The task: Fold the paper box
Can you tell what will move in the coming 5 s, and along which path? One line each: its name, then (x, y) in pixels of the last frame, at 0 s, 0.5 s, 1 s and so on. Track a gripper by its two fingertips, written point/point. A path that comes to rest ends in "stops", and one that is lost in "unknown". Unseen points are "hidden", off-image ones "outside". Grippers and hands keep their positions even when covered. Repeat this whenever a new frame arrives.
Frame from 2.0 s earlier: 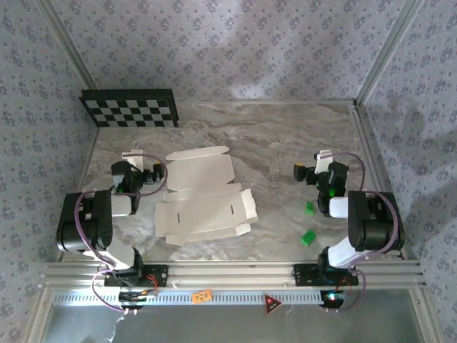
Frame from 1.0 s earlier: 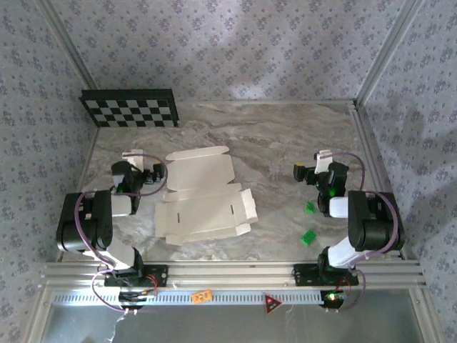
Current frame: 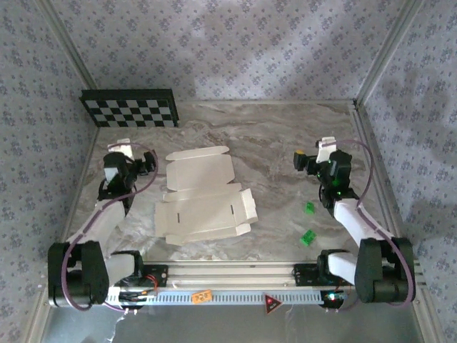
white cardboard box blank: (204, 197) (204, 197) (204, 197) (204, 197) (206, 194) (210, 192) (215, 192) (218, 192) (218, 192) (221, 187) (224, 188)
robot's left gripper: (125, 156)/(149, 151) (170, 172)/(190, 171) (180, 189)/(199, 188) (187, 183)/(206, 181) (185, 177)/(202, 173) (178, 188)/(195, 184) (192, 208)/(210, 205) (196, 198)/(215, 196) (181, 191)/(199, 189) (192, 206)/(209, 205) (223, 215)/(241, 216)
robot's right gripper: (299, 152)/(324, 149) (258, 166)/(278, 163) (228, 203)/(245, 200) (197, 229)/(212, 223) (214, 219)/(231, 216) (246, 196)/(261, 198) (249, 166)/(263, 170) (243, 157)/(257, 160) (236, 190)/(251, 192) (243, 173)/(257, 176) (226, 153)/(239, 155)

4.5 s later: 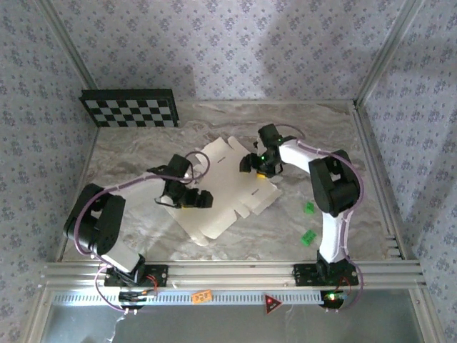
white cardboard box blank: (221, 187) (224, 188) (227, 188) (228, 189) (228, 191) (228, 193) (230, 194) (237, 193) stops
robot's left gripper: (192, 206)/(210, 206) (223, 215)/(241, 216) (226, 202)/(244, 203) (191, 174)/(208, 169) (185, 177)/(201, 170) (184, 186)/(200, 179) (186, 189)/(201, 183) (192, 192)/(206, 187) (199, 187)/(212, 183) stops
robot's right gripper: (242, 172)/(256, 176) (226, 152)/(238, 155) (226, 150)/(238, 153) (230, 161)/(241, 166) (229, 178)/(239, 183) (229, 186)/(241, 190) (224, 194)/(236, 197) (233, 194)/(246, 196) (235, 190)/(245, 194) stops

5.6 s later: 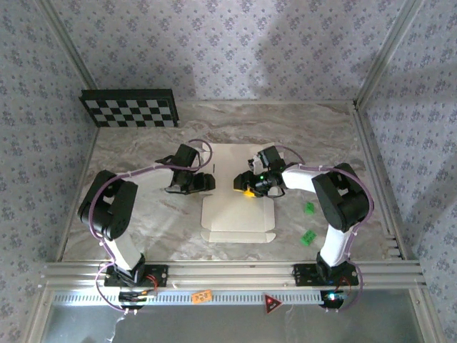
white cardboard box blank: (239, 191) (239, 191) (239, 191) (239, 191) (239, 191) (239, 191) (239, 191) (239, 191) (239, 191) (238, 195) (237, 203)
robot's left gripper: (199, 190)/(212, 187) (200, 186)/(214, 182) (206, 184)/(218, 180) (213, 182)/(224, 177) (197, 183)/(213, 177) (200, 192)/(215, 187) (208, 190)/(220, 186) (218, 187)/(227, 184) (220, 190)/(228, 187) (217, 196)/(225, 193) (206, 206)/(216, 203)
robot's right gripper: (234, 189)/(243, 193) (234, 189)/(243, 193) (234, 189)/(243, 193) (234, 189)/(243, 193) (234, 189)/(243, 193) (234, 189)/(243, 193) (234, 189)/(243, 193) (234, 189)/(243, 193) (234, 189)/(244, 193) (232, 194)/(242, 198) (232, 203)/(243, 205)

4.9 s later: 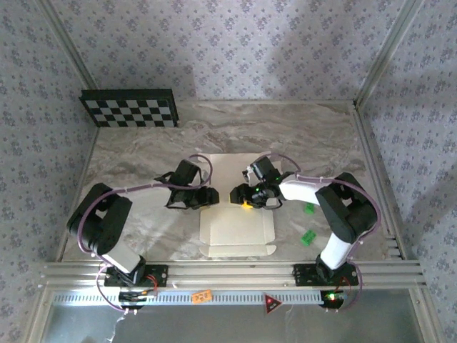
robot's left gripper: (209, 203)/(218, 200) (199, 185)/(210, 182) (194, 164)/(205, 160) (196, 156)/(208, 151) (197, 157)/(211, 152) (200, 160)/(212, 155) (209, 158)/(219, 154) (217, 160)/(225, 156) (217, 162)/(225, 158) (203, 146)/(213, 142) (191, 163)/(201, 160)
robot's right gripper: (231, 202)/(242, 204) (234, 201)/(245, 203) (231, 165)/(240, 168) (228, 162)/(234, 165) (228, 161)/(234, 164) (228, 161)/(234, 164) (228, 161)/(234, 164) (229, 161)/(234, 164) (230, 162)/(233, 164) (236, 157)/(239, 159) (244, 163)/(248, 165)

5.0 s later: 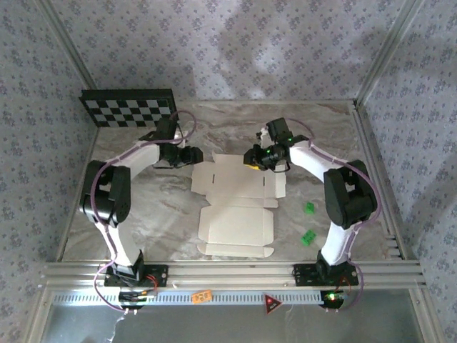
white cardboard box blank: (238, 203) (238, 203) (233, 194) (237, 177) (239, 176) (239, 183) (239, 189) (232, 183) (227, 177) (232, 182) (237, 187)
robot's left gripper: (191, 163)/(201, 160) (197, 169)/(202, 168) (200, 153)/(201, 153) (202, 137)/(202, 138) (199, 145)/(199, 146) (199, 153)/(199, 153) (199, 152)/(199, 153) (191, 136)/(197, 150) (182, 130)/(193, 137) (193, 152)/(203, 155) (195, 172)/(203, 172)
robot's right gripper: (244, 163)/(248, 165) (247, 165)/(251, 167) (263, 148)/(268, 149) (267, 131)/(275, 124) (255, 147)/(261, 130) (256, 168)/(257, 163) (256, 168)/(256, 165) (255, 164)/(255, 163) (249, 161)/(250, 161) (252, 172)/(252, 172) (263, 170)/(264, 170)

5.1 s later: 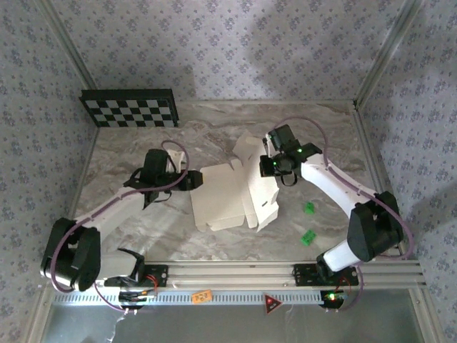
white cardboard box blank: (239, 188) (237, 188) (235, 188) (241, 193) (247, 197) (247, 195) (248, 194) (247, 191) (246, 187) stops
robot's left gripper: (196, 178)/(203, 177) (201, 193)/(206, 192) (202, 191)/(206, 189) (194, 161)/(204, 161) (196, 153)/(208, 157) (205, 155)/(214, 158) (211, 160)/(214, 161) (219, 161)/(220, 161) (216, 165)/(221, 167) (205, 148)/(217, 152) (216, 149)/(218, 150)
robot's right gripper: (263, 169)/(264, 169) (253, 168)/(254, 168) (249, 167)/(250, 167) (249, 167)/(249, 167) (252, 169)/(253, 169) (253, 169)/(254, 169) (255, 168)/(256, 167) (256, 162)/(257, 162) stops

